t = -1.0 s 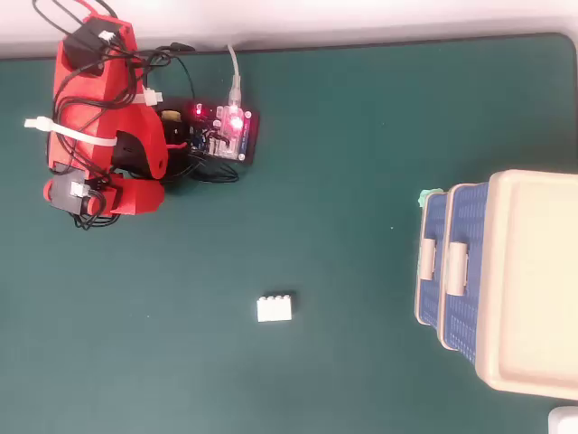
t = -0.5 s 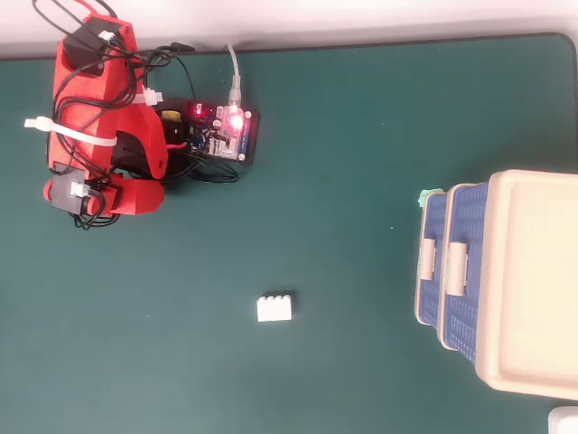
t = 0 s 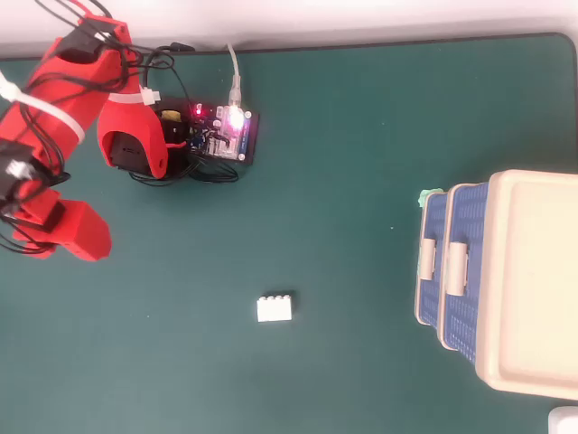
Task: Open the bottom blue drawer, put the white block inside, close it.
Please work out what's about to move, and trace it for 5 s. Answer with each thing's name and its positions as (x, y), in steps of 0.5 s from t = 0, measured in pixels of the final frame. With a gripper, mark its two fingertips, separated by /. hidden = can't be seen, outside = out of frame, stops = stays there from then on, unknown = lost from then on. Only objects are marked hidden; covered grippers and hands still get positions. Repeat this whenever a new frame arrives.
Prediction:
blue drawer with beige handle: (435, 259) (435, 259) (435, 259) (435, 259) (435, 259) (435, 259) (430, 259) (423, 259) (416, 259) stops
gripper: (57, 273)/(93, 274) (261, 268)/(286, 270) (362, 244)/(369, 237) (414, 256)/(416, 248) (439, 261)/(443, 255) (437, 259)/(443, 256) (416, 250)/(419, 249) (337, 242)/(341, 241) (244, 302)/(259, 322) (265, 305)/(271, 335) (279, 312)/(285, 340)

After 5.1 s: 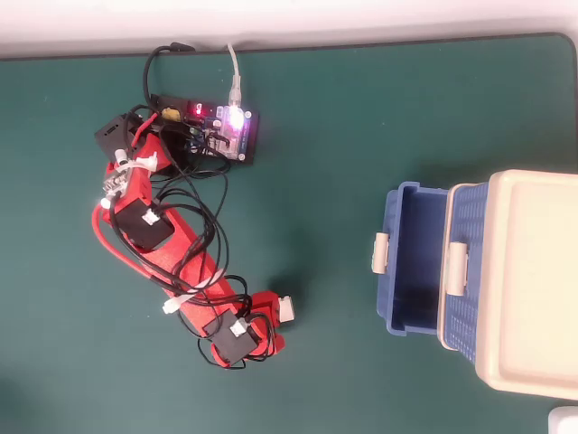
white block: (276, 311) (275, 312) (328, 288) (380, 263) (416, 247) (428, 243) (430, 242) hidden hidden hidden hidden
blue drawer with beige handle: (412, 259) (412, 259) (412, 259) (412, 259) (412, 259) (412, 259) (412, 259) (420, 259) (429, 259) (435, 259) (435, 259)
gripper: (278, 311)/(285, 338) (275, 313)/(279, 328) (311, 318)/(320, 334) (411, 291)/(430, 291) (429, 264)/(457, 263) (352, 246)/(387, 244) (338, 265)/(368, 259) (403, 263)/(433, 256) (408, 273)/(440, 266) (155, 306)/(188, 312) (127, 216)/(155, 217)

